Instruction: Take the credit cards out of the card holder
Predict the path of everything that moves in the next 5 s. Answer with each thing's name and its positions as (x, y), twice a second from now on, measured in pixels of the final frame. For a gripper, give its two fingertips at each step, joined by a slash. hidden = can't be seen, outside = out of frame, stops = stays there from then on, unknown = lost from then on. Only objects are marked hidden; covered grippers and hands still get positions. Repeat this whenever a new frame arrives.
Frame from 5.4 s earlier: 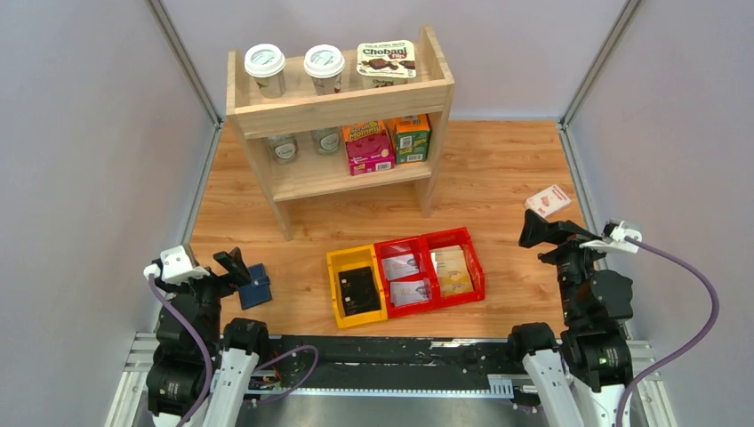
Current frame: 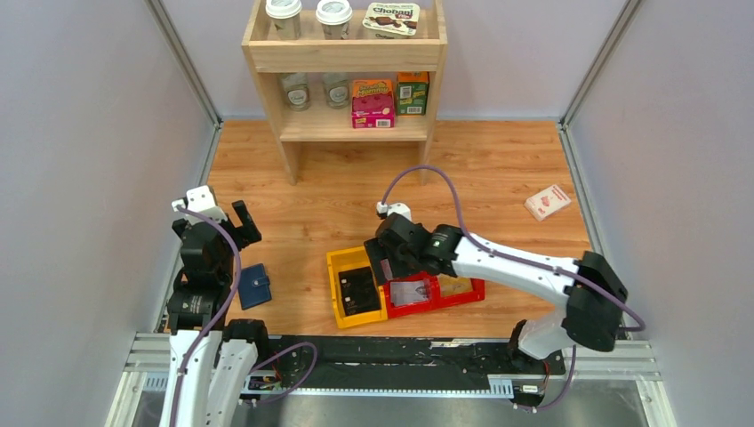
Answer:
blue card holder: (253, 285) (253, 285) (253, 285) (253, 285) (253, 285) (254, 286) (259, 286) (293, 280) (309, 279) (322, 278) (333, 281)
yellow and red bin tray: (405, 277) (407, 256) (409, 238) (411, 228) (414, 218) (416, 211) stops
robot's left gripper: (212, 226)/(248, 215) (212, 225)/(249, 215) (212, 225)/(249, 215) (211, 225)/(248, 215) (219, 229)/(255, 219) (226, 264)/(256, 248) (246, 283)/(270, 267) (300, 273)/(316, 257) (296, 265)/(315, 254) (303, 284)/(312, 279) (318, 284)/(322, 281)
robot's right gripper: (379, 275)/(412, 263) (370, 250)/(402, 239) (385, 213)/(414, 201) (389, 197)/(417, 182) (386, 188)/(418, 175) (406, 218)/(438, 209) (415, 213)/(447, 205) (418, 216)/(450, 207) (409, 228)/(437, 215) (400, 242)/(424, 225) (362, 266)/(389, 254)

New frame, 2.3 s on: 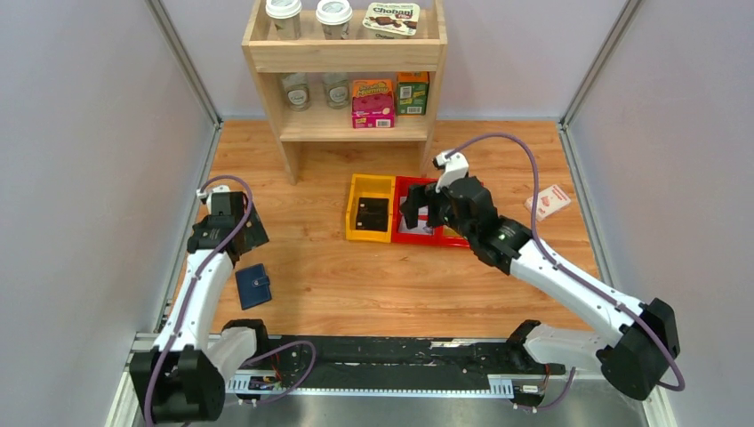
blue card holder: (253, 285) (257, 286) (282, 282) (304, 280) (318, 278) (328, 278) (340, 285) stops
robot's left gripper: (222, 253)/(255, 239) (239, 280)/(267, 262) (279, 276)/(297, 260) (301, 260)/(320, 247) (296, 283)/(309, 276) (314, 282)/(319, 280) (327, 294)/(331, 291) (322, 291)/(329, 285) stops
robot's right gripper: (402, 206)/(435, 197) (411, 214)/(443, 205) (417, 214)/(449, 206) (414, 223)/(445, 212) (403, 239)/(428, 222) (378, 259)/(402, 246) (347, 267)/(378, 258) (347, 279)/(379, 265) (339, 277)/(370, 260) (345, 279)/(357, 272) (344, 283)/(356, 275)

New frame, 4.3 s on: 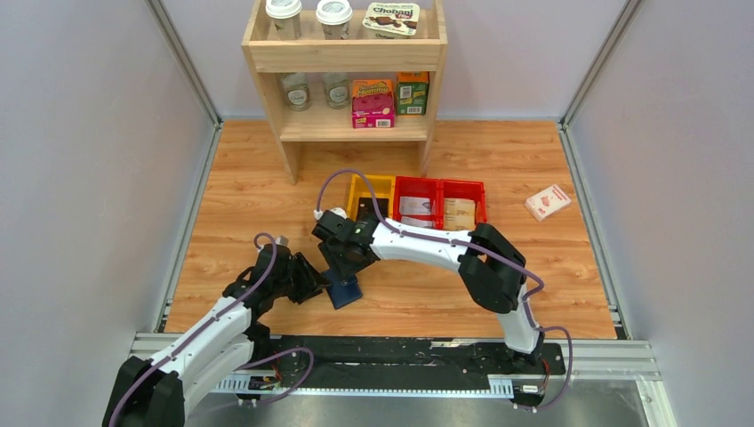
robot's left gripper: (321, 290)/(329, 282) (323, 289)/(331, 281) (326, 288)/(332, 283) (329, 286)/(330, 285) (331, 283)/(332, 283) (332, 281)/(332, 281) (331, 281)/(332, 281) (328, 282)/(329, 281) (327, 282)/(328, 282) (318, 283)/(331, 279) (316, 271)/(339, 264)
robot's right gripper: (343, 276)/(359, 267) (344, 282)/(355, 275) (342, 284)/(357, 275) (346, 282)/(354, 278) (352, 281)/(357, 279) (364, 279)/(372, 277) (368, 278)/(379, 276) (374, 272)/(391, 268) (364, 272)/(379, 269) (372, 280)/(372, 280) (362, 264)/(362, 264)

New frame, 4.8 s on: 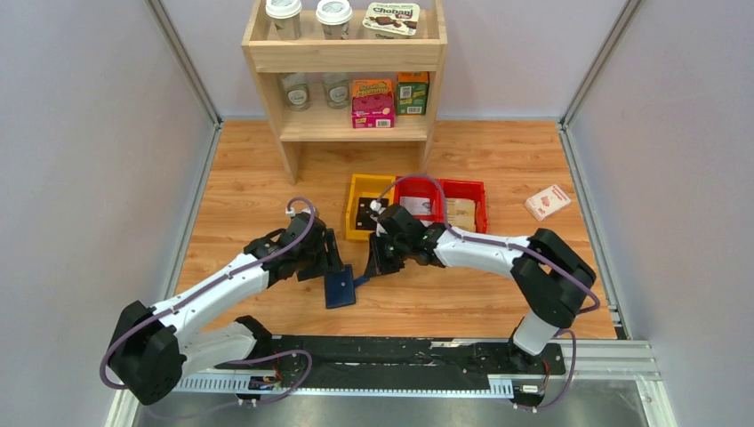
blue card holder: (341, 287) (341, 287) (346, 287) (362, 287) (362, 287) (361, 287) (360, 287) (360, 288) stops
robot's left gripper: (320, 272)/(342, 266) (308, 267)/(333, 259) (324, 278)/(342, 273) (337, 277)/(352, 272) (342, 278)/(356, 273) (341, 274)/(358, 270) (356, 269)/(373, 266) (373, 280)/(389, 277) (376, 274)/(392, 270) (374, 266)/(390, 262) (386, 276)/(401, 271)
robot's right gripper: (366, 274)/(366, 274) (347, 254)/(347, 254) (394, 276)/(394, 276) (408, 285)/(408, 285) (408, 286)/(408, 286) (407, 286)/(407, 286) (406, 286)/(407, 286) (403, 276)/(414, 275) (387, 275)/(389, 275) stops

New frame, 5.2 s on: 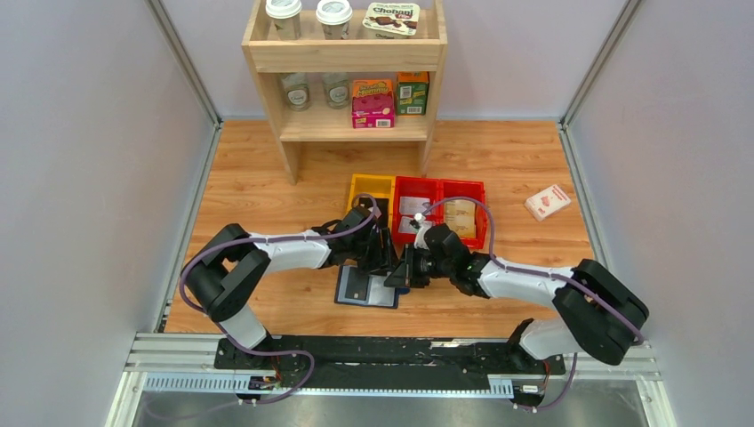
black credit card: (357, 284) (357, 284) (356, 284) (356, 284) (360, 286) (363, 287) (365, 287) (369, 287) stops
robot's left gripper: (387, 273)/(403, 269) (380, 270)/(396, 266) (348, 276)/(362, 273) (347, 279)/(357, 277) (348, 279)/(352, 278) (353, 280)/(353, 280) (354, 283)/(354, 283) (356, 284)/(356, 284) (365, 280)/(365, 280) stops
robot's right gripper: (385, 281)/(386, 282) (388, 286)/(388, 287) (377, 280)/(379, 280) (364, 274)/(367, 275) (365, 280)/(370, 281) (370, 281)/(372, 281) (368, 281)/(370, 281) (374, 279)/(374, 279) (375, 280)/(375, 280) (378, 282)/(379, 282) (382, 281)/(382, 281)

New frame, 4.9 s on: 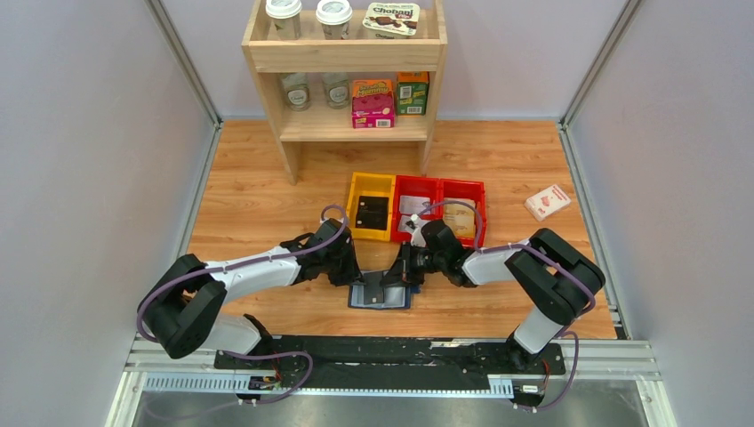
black credit card: (373, 288) (378, 287) (378, 287) (379, 287) (379, 287) (382, 288) (381, 288) (393, 286) (403, 265) (417, 240) (417, 232)
robot's left gripper: (364, 281)/(364, 281) (367, 281)/(367, 281) (368, 281)/(368, 281) (368, 281)/(368, 281) (368, 281)/(368, 281) (368, 281)/(368, 281) (369, 281)/(369, 281) (369, 281)/(369, 281) (358, 273)/(372, 270) (369, 252)/(382, 245) (391, 246)/(400, 239)
robot's right gripper: (381, 282)/(381, 282) (385, 279)/(387, 280) (388, 280)/(388, 280) (392, 278)/(394, 279) (387, 281)/(388, 281) (391, 281)/(391, 281) (388, 278)/(391, 280) (396, 276)/(396, 276) (411, 261)/(411, 261) (428, 237)/(428, 237) (430, 229)/(430, 229)

